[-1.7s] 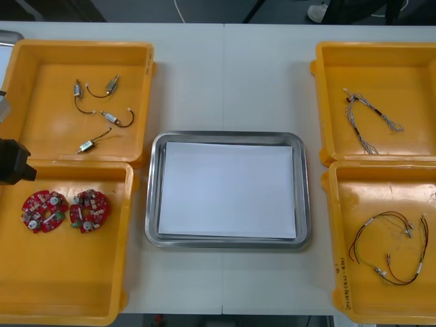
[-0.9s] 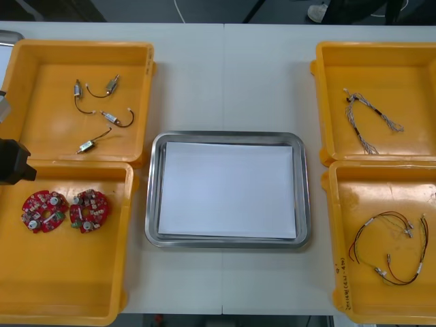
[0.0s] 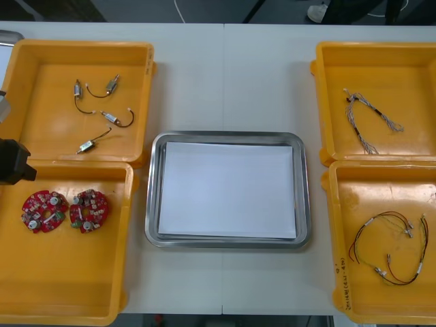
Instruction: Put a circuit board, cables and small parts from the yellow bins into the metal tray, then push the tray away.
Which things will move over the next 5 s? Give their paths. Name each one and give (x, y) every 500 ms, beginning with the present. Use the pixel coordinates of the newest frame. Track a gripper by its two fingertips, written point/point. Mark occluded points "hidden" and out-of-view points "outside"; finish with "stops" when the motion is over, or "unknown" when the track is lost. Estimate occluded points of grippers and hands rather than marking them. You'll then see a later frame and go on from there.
left gripper: (35, 170)/(34, 180) (35, 170)/(34, 180) (35, 170)/(34, 180) (35, 170)/(34, 180) (35, 170)/(34, 180) (35, 173)/(34, 183) (37, 179)/(35, 187) (41, 183)/(39, 192) (45, 191)/(43, 200) (48, 199)/(46, 208) (50, 208)/(48, 217)
right gripper: outside outside outside outside outside outside outside outside (426, 245)/(428, 238) (420, 252)/(422, 244) (408, 262)/(411, 255)

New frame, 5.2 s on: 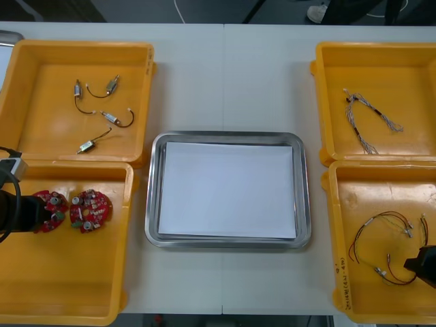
round red circuit board: (45, 211) (45, 211) (46, 211) (47, 209) (41, 210) (35, 210) (41, 199) (69, 188) (111, 184) (154, 185) (183, 198)
red, black and yellow cable: (407, 259) (407, 259) (407, 259) (408, 258) (411, 255) (415, 252) (426, 243) (432, 231) (431, 208) (427, 181) (419, 188)
left gripper: (51, 212)/(49, 220) (54, 215)/(48, 228) (51, 215)/(43, 230) (45, 215)/(40, 228) (39, 215)/(34, 228) (33, 215)/(29, 228) (37, 205)/(32, 217) (62, 195)/(56, 207) (104, 192)/(97, 204) (147, 193)/(140, 205) (177, 205)/(170, 216)
right gripper: (404, 266)/(407, 260) (399, 265)/(412, 263) (411, 262)/(423, 266) (418, 261)/(423, 263) (420, 262)/(425, 261) (422, 262)/(426, 260) outside outside outside outside (435, 192)/(433, 185)

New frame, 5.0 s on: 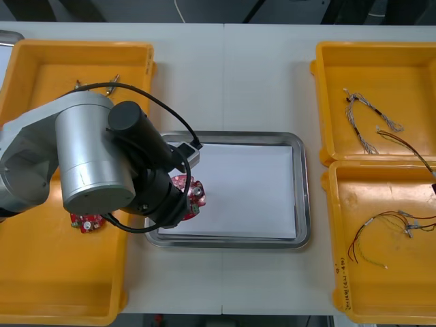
round red circuit board: (183, 198) (185, 206) (186, 211) stops
red, black and yellow cable: (419, 188) (422, 193) (425, 198) (424, 201) (419, 205) (413, 208) (371, 193) (318, 188) (285, 200) (279, 210) (271, 209)
left gripper: (177, 205)/(170, 216) (180, 213)/(173, 224) (182, 217)/(175, 228) (184, 215)/(173, 231) (176, 196)/(163, 215) (166, 172)/(151, 193) (138, 129)/(124, 152) (106, 112)/(99, 134) (88, 107)/(60, 114) (82, 99)/(56, 104) (86, 97)/(61, 102)
right gripper: (435, 192)/(433, 185) outside outside outside outside (429, 205)/(433, 200) (386, 190)/(389, 185) (334, 185)/(337, 180) (302, 192)/(303, 187) (293, 203)/(294, 198) (283, 202)/(284, 197)

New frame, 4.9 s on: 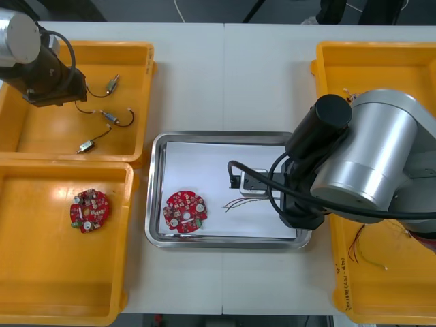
red, black and yellow cable: (272, 209) (266, 208) (260, 208) (259, 206) stops
small metal solenoid with black lead: (80, 95) (80, 95) (80, 95) (80, 95) (80, 95) (80, 96) (81, 96) (79, 97) (88, 101) (121, 116) (148, 138)
left gripper: (85, 97)/(60, 103) (87, 94)/(63, 98) (88, 91)/(66, 94) (87, 91)/(68, 93) (85, 91)/(71, 92) (83, 91)/(74, 92) (83, 90)/(74, 91) (82, 90)/(73, 90) (92, 93)/(83, 92) (126, 107)/(117, 106) (153, 129)/(145, 127)
right gripper: (285, 202)/(285, 197) (276, 201)/(277, 197) (268, 201)/(269, 196) (268, 200)/(268, 194) (268, 201)/(269, 189) (275, 203)/(277, 184) (290, 196)/(294, 175) (327, 166)/(337, 145) (376, 148)/(372, 131) (408, 142)/(394, 128) (417, 135)/(407, 120)

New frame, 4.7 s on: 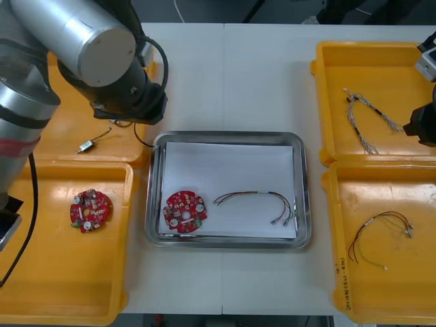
small metal solenoid with black lead: (140, 125) (154, 146) (169, 168) (170, 174) (171, 175) (167, 168) stops
grey twisted wire bundle: (374, 110) (374, 110) (374, 110) (374, 110) (374, 110) (374, 110) (374, 110) (373, 109) (372, 109) (378, 105) (387, 99)
left gripper: (144, 116)/(136, 114) (159, 138)/(151, 136) (174, 161)/(166, 159) (174, 167)/(166, 165) (174, 168)/(166, 166) (181, 170)/(161, 163) (187, 166)/(162, 157) (152, 148)/(128, 140) (118, 129)/(94, 123) (104, 126)/(80, 118) (94, 126)/(72, 117)
right gripper: (419, 141)/(404, 128) (416, 131)/(410, 114) (414, 122)/(416, 101) (411, 111)/(414, 91) (399, 114)/(402, 96) (387, 116)/(392, 99) (375, 123)/(381, 106) (377, 120)/(382, 108) (379, 117)/(383, 111) (388, 110)/(391, 106) (398, 103)/(401, 98)

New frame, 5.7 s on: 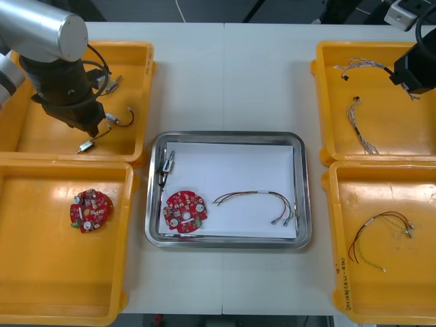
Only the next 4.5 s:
grey twisted wire bundle: (378, 74) (332, 85) (298, 111) (264, 137) (254, 151) (252, 160) (252, 164) stops
small metal solenoid with black lead: (91, 143) (91, 143) (91, 143) (91, 143) (94, 142) (100, 133) (94, 117) (99, 112) (107, 110) (114, 108)
left gripper: (95, 136)/(75, 125) (99, 141)/(81, 131) (99, 146)/(83, 135) (98, 151)/(85, 140) (96, 147)/(87, 141) (101, 137)/(94, 132) (96, 121)/(88, 116) (101, 116)/(93, 112) (109, 114)/(101, 110) (115, 112)/(108, 108)
right gripper: (393, 79)/(396, 74) (350, 89)/(354, 84) (315, 113)/(317, 109) (279, 138)/(281, 134) (265, 150)/(267, 145) (263, 158)/(265, 153) (265, 164)/(267, 157) (275, 169)/(277, 158) (286, 173)/(290, 158) (296, 176)/(300, 158)

